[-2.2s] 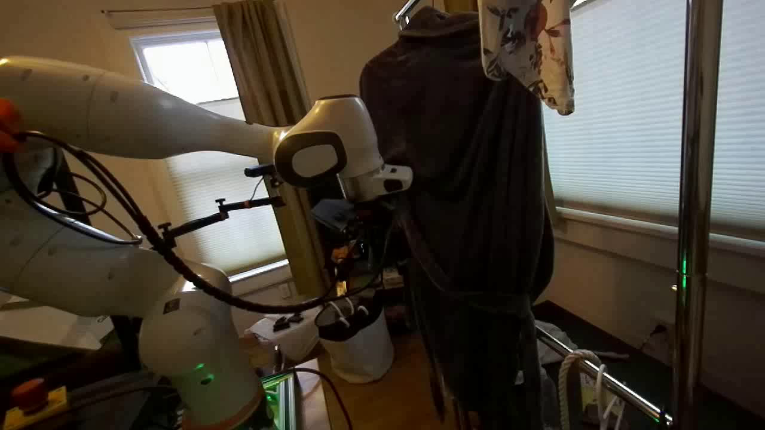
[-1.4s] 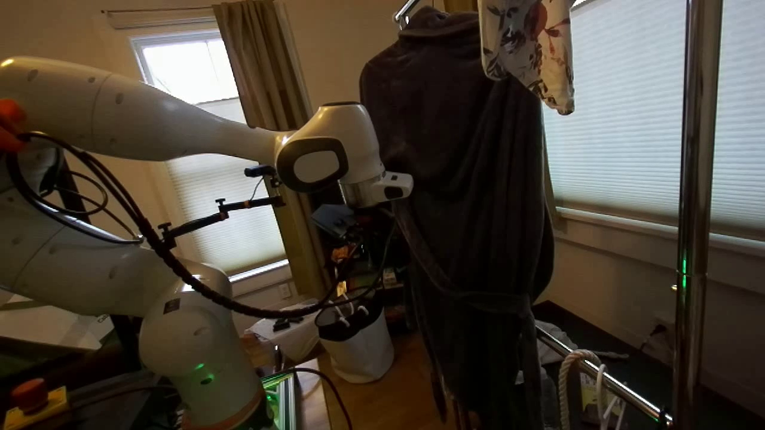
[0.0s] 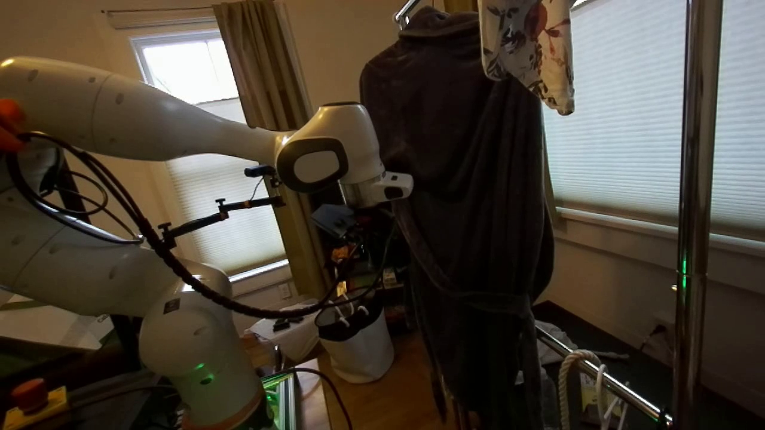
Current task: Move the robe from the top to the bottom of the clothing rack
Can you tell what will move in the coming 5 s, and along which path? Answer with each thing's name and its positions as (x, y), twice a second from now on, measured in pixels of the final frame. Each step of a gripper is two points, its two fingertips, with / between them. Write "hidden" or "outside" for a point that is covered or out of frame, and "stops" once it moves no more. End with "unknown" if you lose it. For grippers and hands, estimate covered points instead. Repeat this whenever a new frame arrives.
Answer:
gripper: (402, 279)/(379, 265) (402, 279)/(379, 265) (404, 240)/(381, 229) (385, 151)/(363, 148) (385, 149)/(363, 146) (385, 149)/(363, 146) (383, 124)/(361, 120) (367, 26)/(344, 30) (384, 10)/(360, 17) (382, 18)/(367, 29) (380, 13)/(372, 24)

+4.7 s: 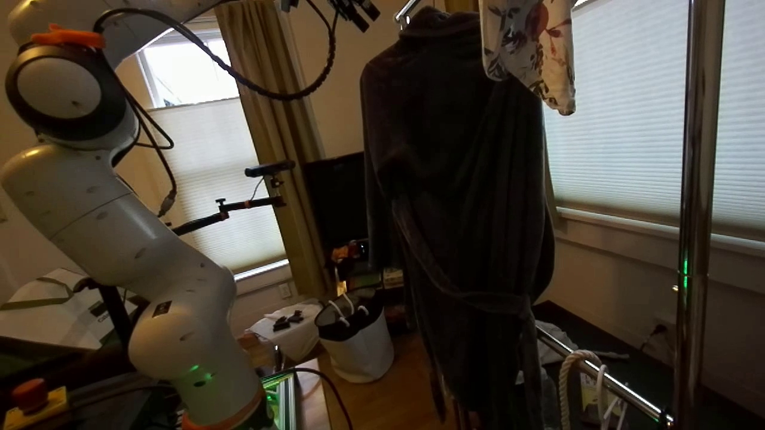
dark grey robe with hanger: (460, 217) (460, 217) (460, 217) (457, 215) (454, 213) (452, 211) (445, 201) (430, 197) (392, 226) (359, 268) (367, 284)
gripper: (378, 14)/(368, 26) (383, 25)/(378, 30) (395, 41)/(393, 41) (406, 57)/(409, 59) (402, 46)/(407, 48) (407, 46)/(408, 46) (405, 21)/(406, 22) outside (341, 49)/(343, 49) (327, 130)/(329, 130) (342, 158)/(343, 157)

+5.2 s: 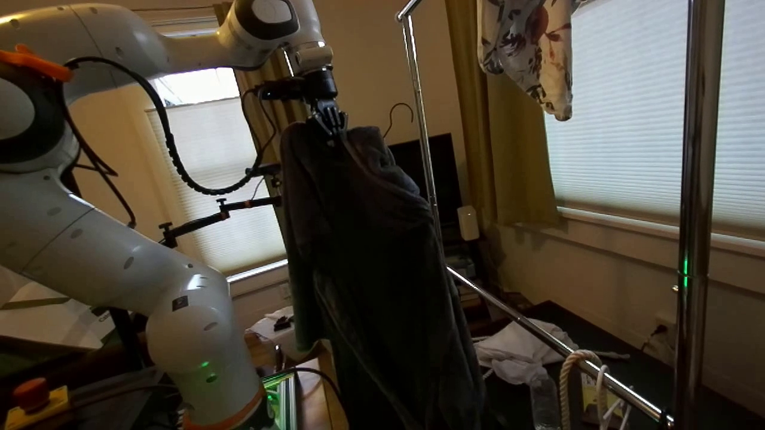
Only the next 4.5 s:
dark grey robe with hanger: (377, 287) (385, 315) (381, 343) (400, 346) (412, 351) (419, 356) (430, 358) (438, 356) (443, 365) (465, 383)
gripper: (340, 156)/(342, 155) (351, 198)/(353, 197) (355, 258)/(356, 257) (388, 253)/(389, 253) (393, 263)/(394, 262) (392, 281)/(392, 280) (417, 284)/(418, 284) (426, 274)/(427, 273) (418, 285)/(419, 284) (416, 278)/(420, 271)

